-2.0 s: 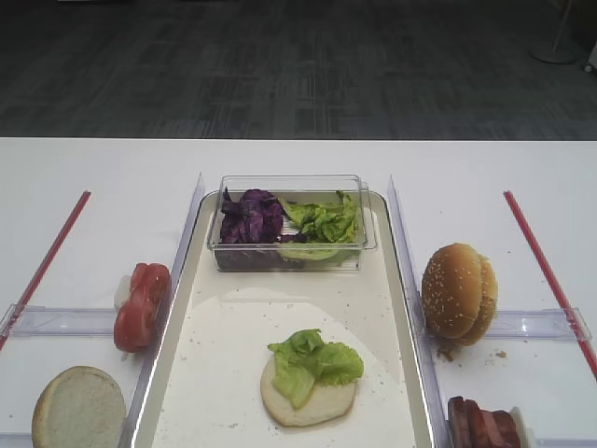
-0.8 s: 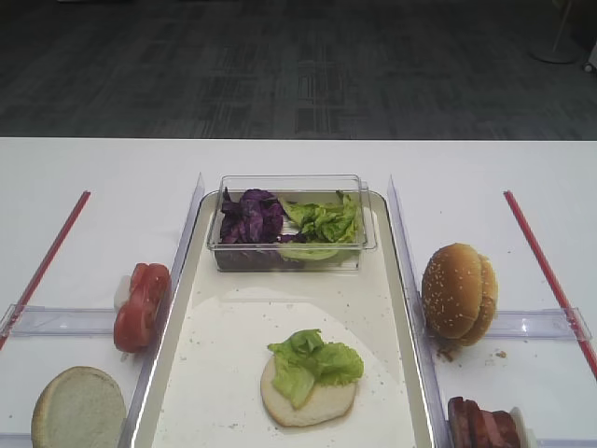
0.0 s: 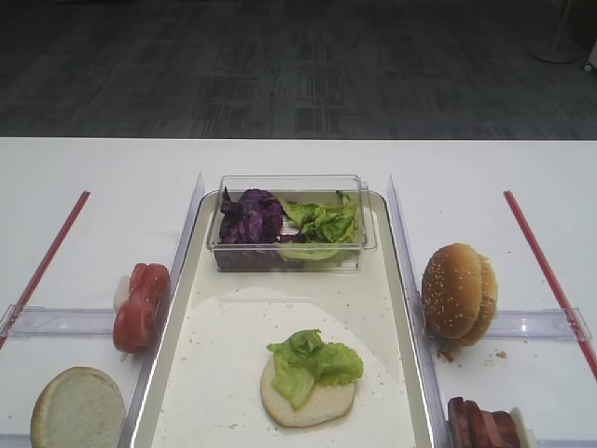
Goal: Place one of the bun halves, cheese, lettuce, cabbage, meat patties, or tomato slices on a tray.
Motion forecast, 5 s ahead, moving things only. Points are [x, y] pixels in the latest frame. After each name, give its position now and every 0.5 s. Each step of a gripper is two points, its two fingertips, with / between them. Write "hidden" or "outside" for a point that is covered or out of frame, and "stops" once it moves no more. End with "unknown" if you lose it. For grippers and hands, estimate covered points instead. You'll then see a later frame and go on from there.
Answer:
robot's left gripper: outside outside outside/[6, 275] outside/[18, 266] outside/[40, 264] [49, 269]/[115, 270] [113, 281]/[180, 278] [124, 290]/[190, 285] [145, 303]/[207, 297] [151, 310]/[207, 307] [161, 311]/[184, 310]

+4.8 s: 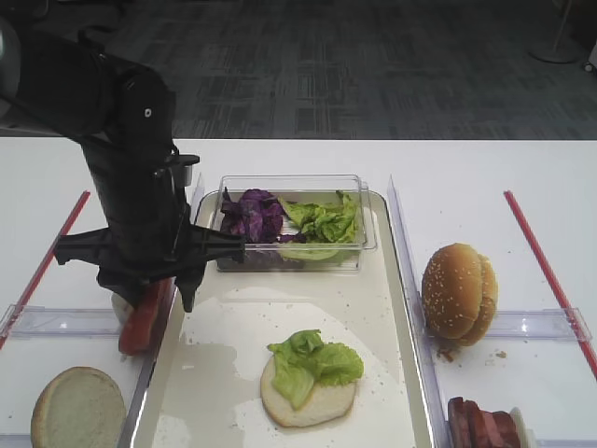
tomato slice: [152, 309] [152, 310] [148, 304] [138, 290] [128, 276] [171, 284] [225, 297] [277, 310] [311, 317] [328, 328] [324, 347]
robot's left gripper: [157, 311]/[192, 310] [169, 312]/[178, 311] [166, 311]/[174, 311] [153, 290]/[161, 290] [132, 271]/[140, 271] [137, 281]/[145, 282] [170, 298]/[178, 300] [283, 311]/[290, 312] [336, 301]/[344, 301] [337, 348]/[344, 348] [331, 364]/[337, 364]

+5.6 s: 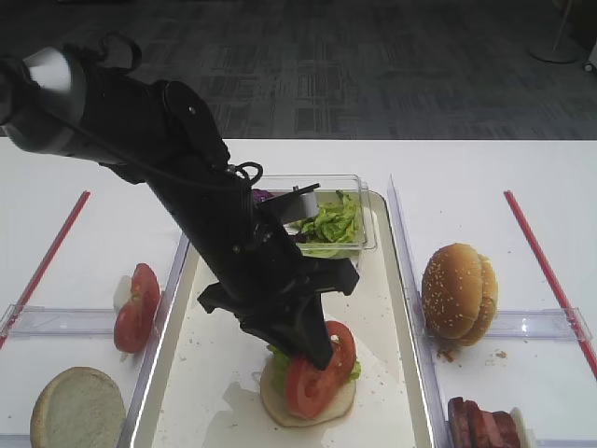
tomato slice: [320, 369] [312, 371] [306, 373] stops
robot's left gripper: [324, 371]/[331, 371] [285, 376]/[336, 375] [272, 374]/[332, 374] [272, 374]/[332, 374] [271, 330]/[332, 330] [257, 266]/[321, 266] [151, 249]/[211, 272] [140, 246]/[200, 271] [53, 219]/[118, 230] outside outside

